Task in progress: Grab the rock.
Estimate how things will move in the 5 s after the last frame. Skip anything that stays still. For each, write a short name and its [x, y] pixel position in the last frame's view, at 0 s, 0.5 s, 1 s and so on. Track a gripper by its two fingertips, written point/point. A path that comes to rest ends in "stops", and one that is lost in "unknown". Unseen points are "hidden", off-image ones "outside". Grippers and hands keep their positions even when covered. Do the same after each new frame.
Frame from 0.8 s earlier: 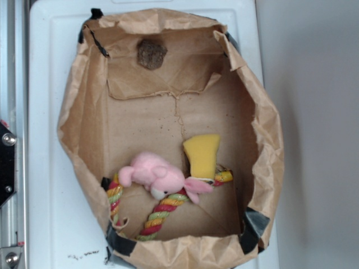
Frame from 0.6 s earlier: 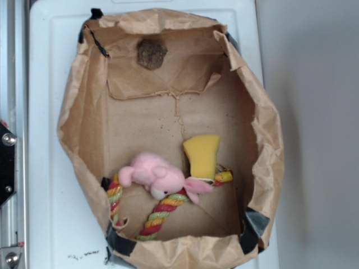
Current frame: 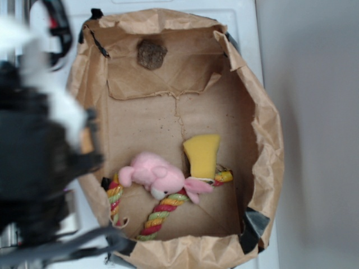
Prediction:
black robot gripper: [65, 210]/[48, 73] [184, 173]/[155, 63] [207, 158]/[156, 72] [218, 137]/[151, 76] [227, 115]/[151, 81] [226, 94]/[148, 69] [223, 79]/[144, 61] [218, 75]/[140, 60] [218, 73]/[139, 59] [209, 67]/[134, 56] [185, 67]/[115, 63]

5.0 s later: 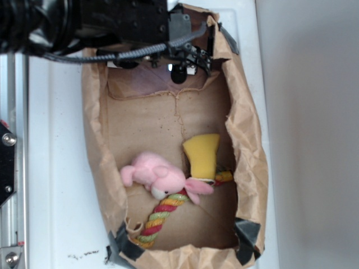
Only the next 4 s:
black robot gripper: [185, 67]/[115, 63] [182, 65]/[116, 56] [179, 66]/[123, 47] [168, 67]/[133, 49] [160, 79]/[127, 58] [154, 93]/[123, 68] [151, 115]/[119, 88] [168, 144]/[137, 107] [196, 157]/[165, 98]

